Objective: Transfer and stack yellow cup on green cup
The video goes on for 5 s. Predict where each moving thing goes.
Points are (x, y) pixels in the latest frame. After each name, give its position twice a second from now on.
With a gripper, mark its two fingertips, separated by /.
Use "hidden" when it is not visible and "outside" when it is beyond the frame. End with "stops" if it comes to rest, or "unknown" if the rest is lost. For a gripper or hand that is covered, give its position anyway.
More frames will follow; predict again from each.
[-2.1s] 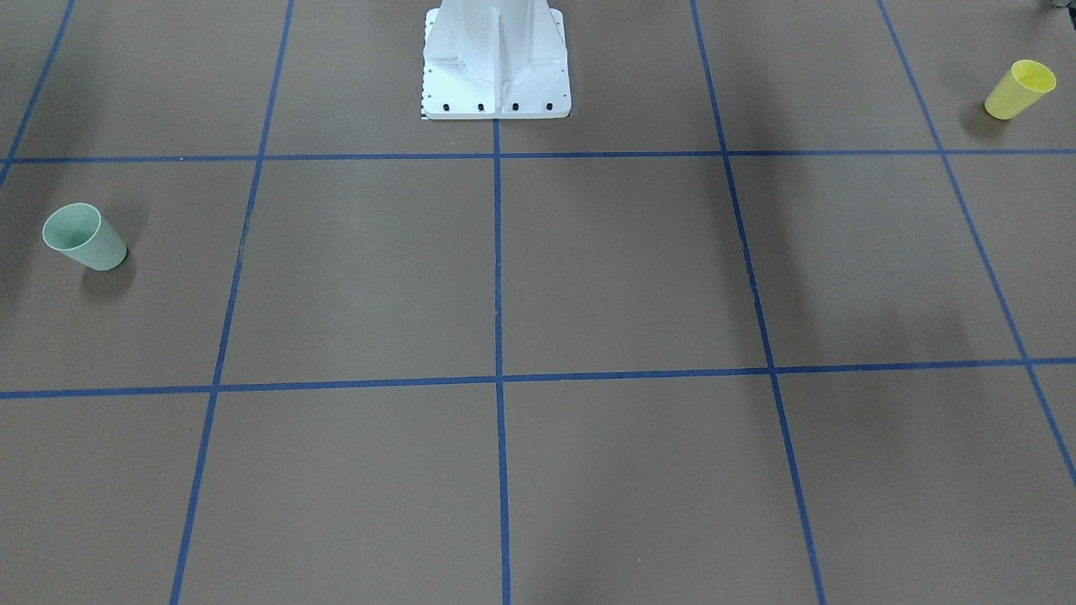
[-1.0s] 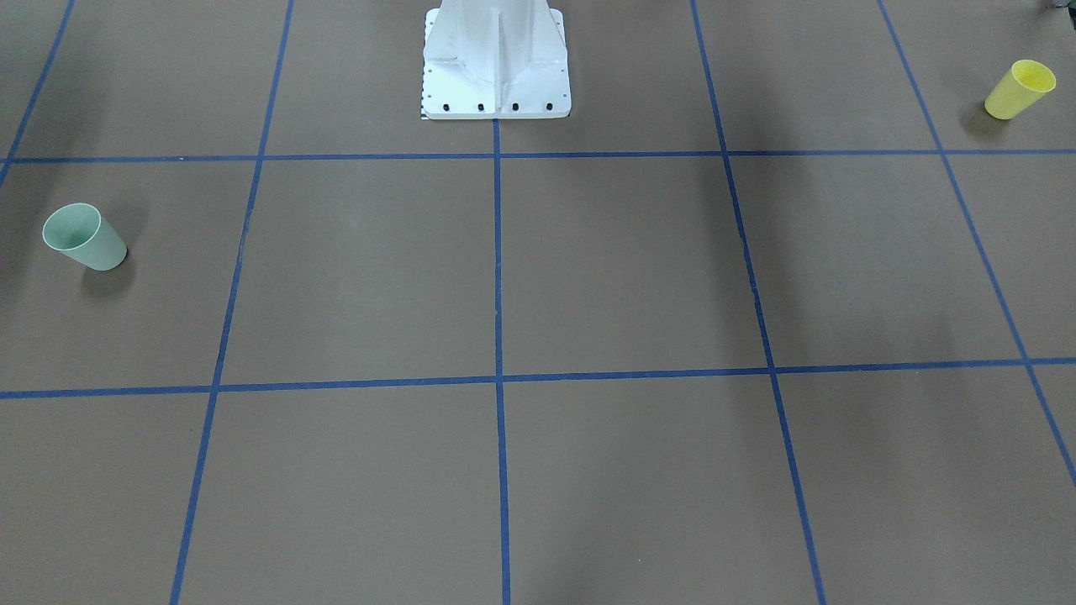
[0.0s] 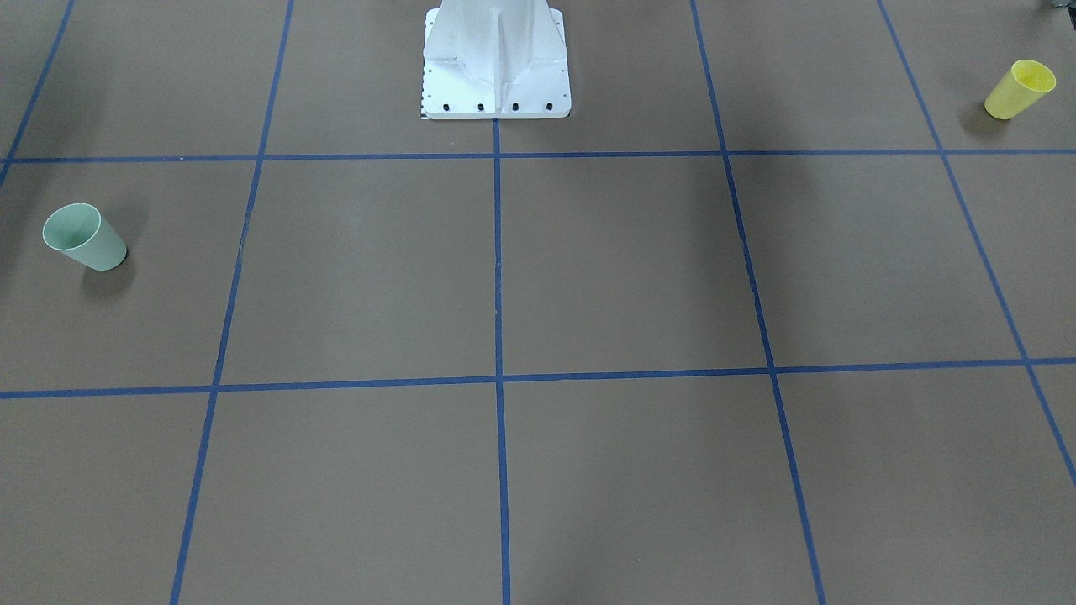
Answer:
robot's left gripper: outside outside outside outside outside outside (1070, 89)/outside (1013, 83)/(1051, 119) (996, 94)/(1033, 126) (991, 91)/(1031, 118) (993, 91)/(1035, 116)

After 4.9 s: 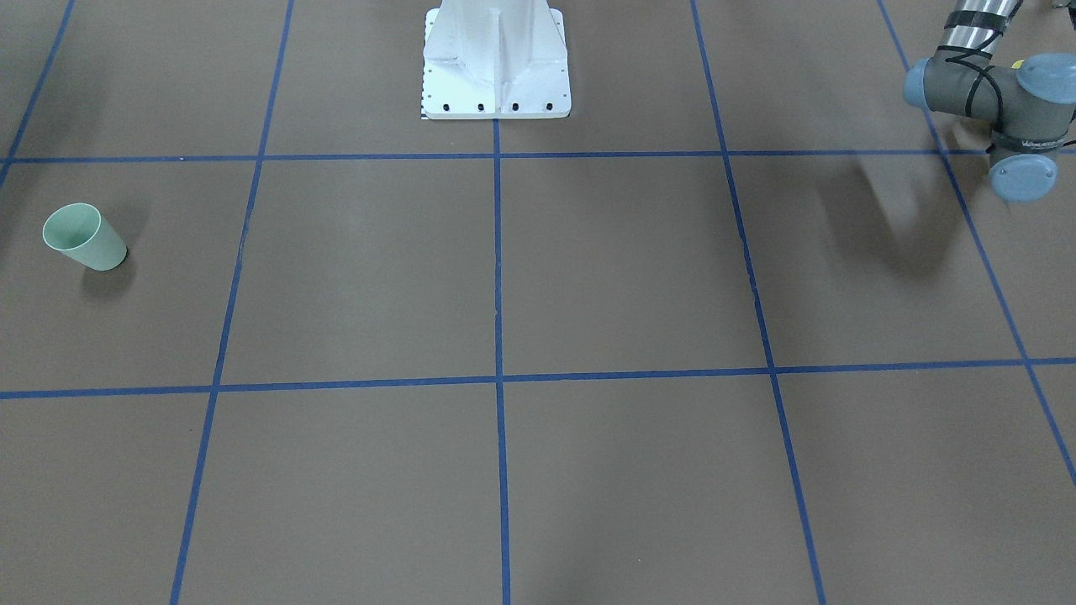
robot's left gripper: (993, 91)/(1034, 116) (996, 89)/(1038, 112) (994, 87)/(1028, 105) (1007, 75)/(1035, 93) (1052, 53)/(1074, 76) outside outside outside outside outside outside

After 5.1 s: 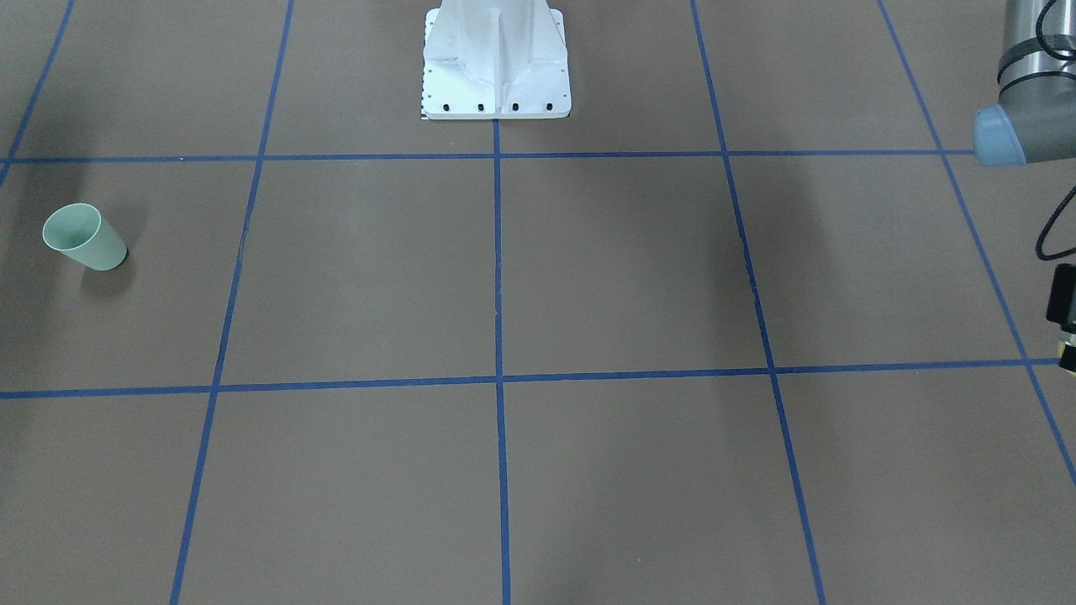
yellow cup: hidden hidden (649, 245) (624, 246) (577, 247) (564, 243) (558, 236) (554, 230) (552, 226) stops
robot's left gripper: outside/(1072, 377) (867, 343)/(815, 307) (689, 300)/(655, 257) (619, 300)/(591, 256) (577, 297)/(552, 256) (562, 289)/(540, 251) (556, 278)/(535, 241) (552, 271)/(532, 234) (549, 268)/(530, 231) stops
robot's right gripper: outside outside (61, 281)/outside (264, 261)/(188, 296) (411, 208)/(333, 239) (503, 196)/(424, 218) (544, 210)/(466, 228) (569, 214)/(501, 230) (543, 237)/(481, 251) (540, 243)/(486, 256) (547, 237)/(498, 254)

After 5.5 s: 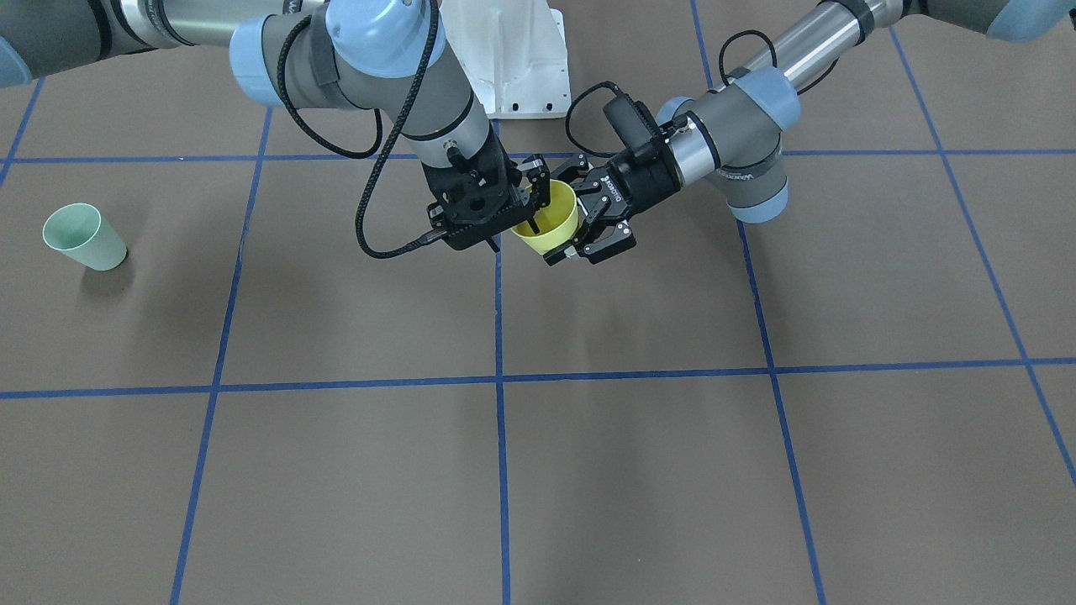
yellow cup: (548, 220) (547, 219) (546, 219) (543, 222) (539, 226) (463, 255) (338, 301) (213, 348) (138, 322) (90, 277) (50, 229)
robot's left gripper: (545, 262)/(527, 225) (544, 260)/(526, 223) (544, 260)/(526, 223) (544, 259)/(525, 219) (554, 269)/(530, 219) (563, 284)/(536, 234) (626, 353)/(588, 308) (798, 408)/(741, 366) (1013, 353)/(937, 325) outside outside
robot's right gripper: (533, 232)/(497, 249) (536, 227)/(504, 242) (538, 227)/(514, 238) (531, 232)/(524, 235) (525, 237)/(522, 239) (466, 278)/(462, 279) (318, 344)/(314, 344) (184, 364)/(179, 364) (114, 334)/(109, 334) (31, 269)/(26, 270) outside

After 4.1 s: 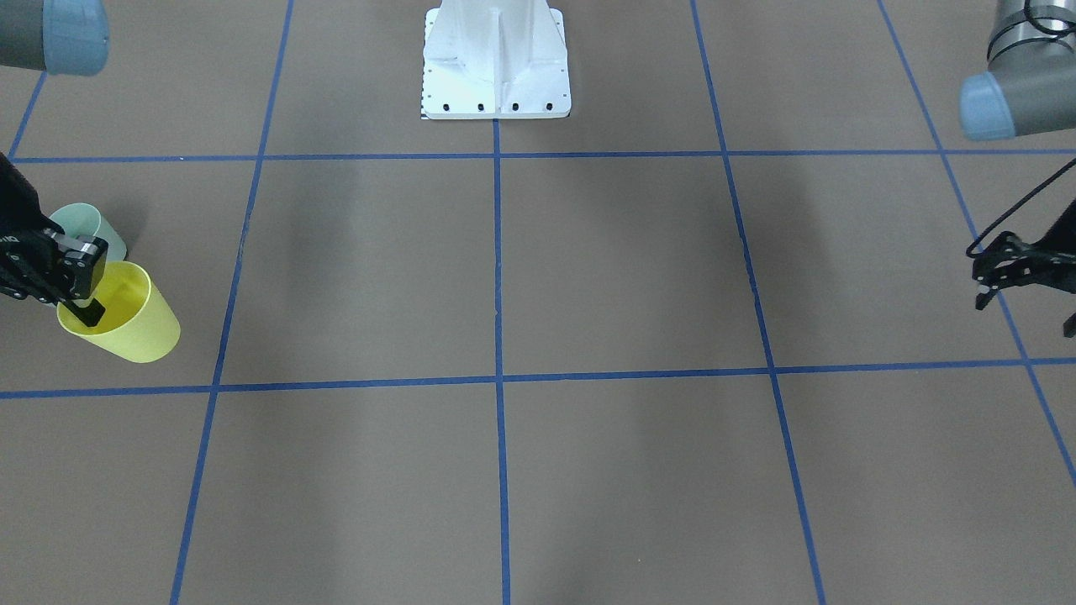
yellow cup: (121, 313) (80, 265) (39, 217) (27, 197) (40, 201) (50, 204) (55, 208) (66, 219) (74, 227) stops
robot's left gripper: (1064, 336)/(984, 311) outside outside outside outside outside outside outside outside outside outside
robot's right gripper: (96, 319)/(92, 319) (16, 253)/(11, 254) outside outside (28, 218)/(25, 219) (26, 212)/(23, 213) (30, 214)/(27, 214) (45, 214)/(22, 218) (39, 219)/outside outside outside

